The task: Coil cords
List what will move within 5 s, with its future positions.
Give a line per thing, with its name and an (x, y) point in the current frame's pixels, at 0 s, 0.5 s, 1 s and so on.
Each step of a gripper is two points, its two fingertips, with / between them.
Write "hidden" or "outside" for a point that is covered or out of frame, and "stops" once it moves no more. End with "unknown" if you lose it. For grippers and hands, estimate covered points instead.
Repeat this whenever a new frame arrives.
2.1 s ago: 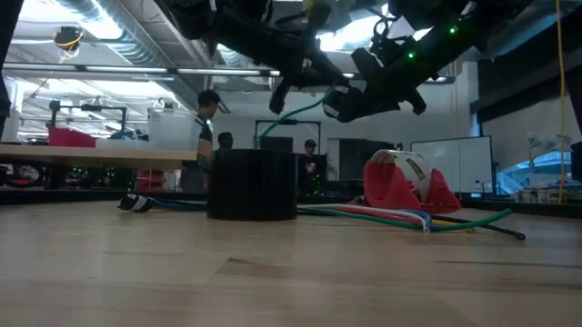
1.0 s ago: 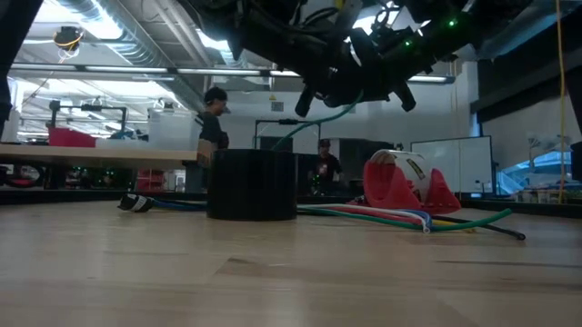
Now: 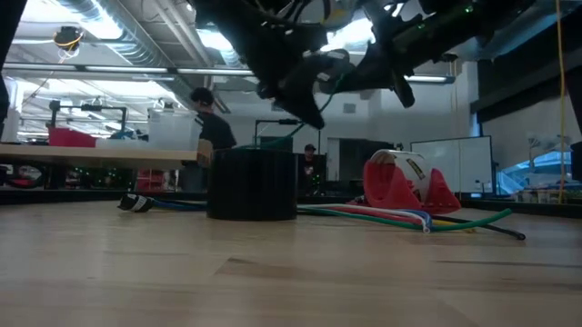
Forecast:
green cord with black plug: (325, 89) (325, 85) (325, 82) (329, 84) (333, 86) (336, 91) (339, 96) (337, 98) (340, 99) (348, 94) (345, 86)
robot's left gripper: (321, 128)/(321, 128) (294, 131)/(294, 131) (295, 143)/(298, 144) (274, 154)/(275, 154) (271, 153)/(271, 153) (285, 132)/(285, 132) (326, 102)/(326, 102) (339, 94)/(339, 94) (334, 98)/(334, 98) (341, 80)/(341, 80) (358, 53)/(358, 53)
robot's right gripper: (341, 87)/(341, 87) (342, 88)/(342, 88) (342, 80)/(342, 80) (350, 68)/(350, 68) (357, 82)/(357, 82) (369, 105)/(369, 106) (370, 112)/(371, 112) (367, 120)/(367, 120) (368, 118)/(368, 118) (366, 117)/(366, 118) (361, 110)/(362, 111)

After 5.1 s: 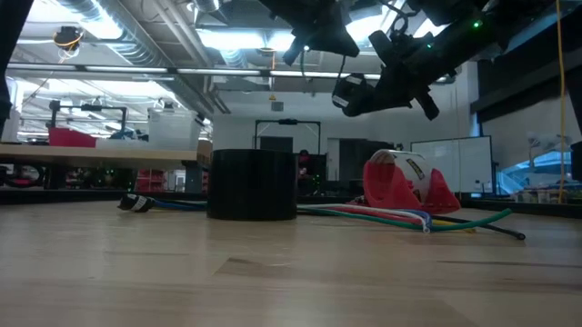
green cord with black plug: (344, 84) (339, 81) (336, 73) (333, 74) (334, 80) (337, 84) (355, 100) (358, 103) (367, 103) (380, 101) (384, 99)
robot's left gripper: (358, 54)/(358, 54) (358, 55)/(358, 55) (365, 46)/(365, 46) (360, 52)/(360, 52) (341, 72)/(344, 68) (315, 90)/(317, 88) (291, 101)/(293, 100) (284, 142)/(287, 141) (301, 146)/(309, 145) (285, 108)/(290, 108) (254, 78)/(258, 71)
robot's right gripper: (361, 110)/(362, 111) (356, 101)/(356, 101) (345, 86)/(345, 87) (343, 81)/(343, 82) (344, 82)/(344, 83) (344, 83)/(344, 83) (345, 85)/(345, 86) (345, 85)/(345, 85) (348, 84)/(348, 84) (382, 75)/(382, 75) (383, 76)/(383, 77)

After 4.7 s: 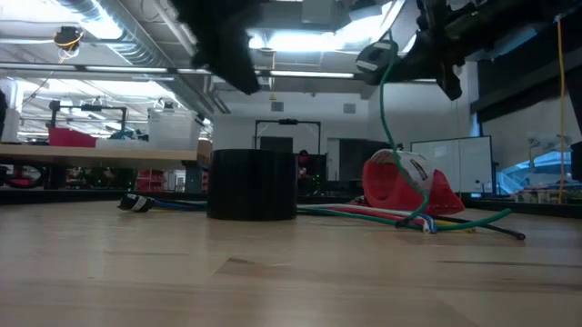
green cord with black plug: (386, 100) (383, 98) (381, 97) (379, 95) (380, 94) (380, 94) (380, 94) (380, 94) (379, 94) (376, 93) (370, 93)
robot's left gripper: (254, 94)/(259, 93) (264, 84)/(268, 74) (318, 90)/(323, 80) (355, 88)/(362, 80) (362, 74)/(369, 65) (365, 72)/(372, 62) (366, 70)/(373, 60) (374, 77)/(382, 67) (377, 72)/(378, 71) (374, 85)/(374, 85) (362, 113)/(362, 112)
robot's right gripper: (387, 79)/(387, 79) (378, 64)/(378, 64) (363, 72)/(363, 72) (358, 61)/(358, 61) (358, 58)/(358, 59) (358, 58)/(358, 58) (358, 58)/(358, 58) (358, 57)/(358, 57) (358, 57)/(358, 57) (356, 42)/(357, 43) (358, 58)/(358, 58)

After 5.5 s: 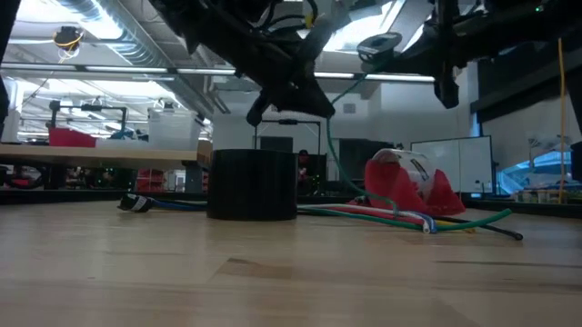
green cord with black plug: (363, 92) (360, 104) (358, 116) (353, 117) (351, 108) (355, 104) (350, 99) (346, 95) (362, 60) stops
robot's left gripper: (332, 116)/(332, 116) (322, 115)/(322, 115) (332, 93)/(332, 93) (331, 95)/(331, 95) (342, 73)/(342, 73) (368, 67)/(368, 67) (370, 69)/(370, 69) (355, 87)/(357, 85) (357, 89)/(364, 82) (361, 67)/(369, 60) (383, 63)/(392, 57)
robot's right gripper: (385, 69)/(386, 70) (392, 78)/(392, 79) (386, 134)/(386, 134) (366, 129)/(366, 129) (360, 127)/(360, 127) (349, 115)/(349, 115) (347, 109)/(347, 109) (341, 89)/(341, 90) (344, 79)/(344, 80) (345, 83)/(345, 83) (343, 76)/(343, 76)

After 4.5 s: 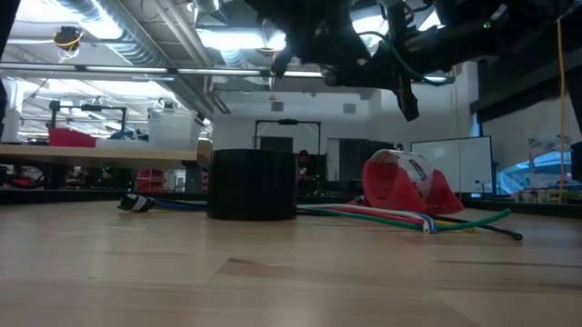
green cord with black plug: (362, 61) (362, 60) (362, 60) (362, 59) (362, 58) (363, 56) (364, 57) (372, 60) (383, 63) (391, 66) (399, 58)
robot's left gripper: (361, 67)/(369, 60) (383, 63)/(392, 57) (402, 70)/(411, 64) (406, 68)/(415, 61) (407, 65)/(415, 58) (406, 53)/(413, 47) (412, 58)/(412, 58) (417, 77)/(417, 77) (419, 95)/(419, 95) (407, 109)/(407, 109) (405, 115)/(405, 115)
robot's right gripper: (345, 83)/(345, 83) (343, 76)/(343, 76) (341, 69)/(341, 69) (341, 68)/(341, 68) (341, 65)/(341, 65) (340, 59)/(340, 59) (340, 60)/(340, 60) (339, 56)/(339, 56) (346, 39)/(346, 39) (368, 57)/(368, 57) (405, 59)/(405, 59)

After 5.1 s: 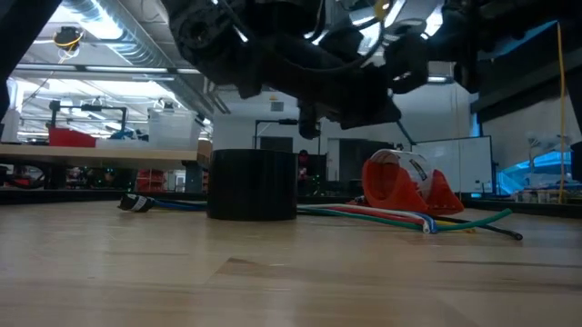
green cord with black plug: (400, 56) (405, 69) (409, 79) (409, 86) (406, 92) (401, 97) (394, 105) (389, 112) (388, 114) (388, 119) (390, 126)
robot's left gripper: (399, 116)/(399, 116) (375, 132)/(375, 132) (362, 105)/(362, 105) (339, 137)/(339, 137) (317, 150)/(317, 150) (310, 133)/(310, 133) (326, 122)/(326, 122) (324, 125)/(324, 125) (320, 125)/(320, 125) (330, 117)/(330, 117) (344, 100)/(344, 100)
robot's right gripper: (410, 58)/(410, 58) (426, 75)/(426, 75) (427, 95)/(427, 96) (428, 95)/(428, 95) (431, 104)/(431, 104) (429, 104)/(429, 104) (416, 123)/(416, 123) (404, 131)/(404, 132) (403, 128)/(403, 128) (404, 148)/(404, 148) (404, 147)/(404, 148)

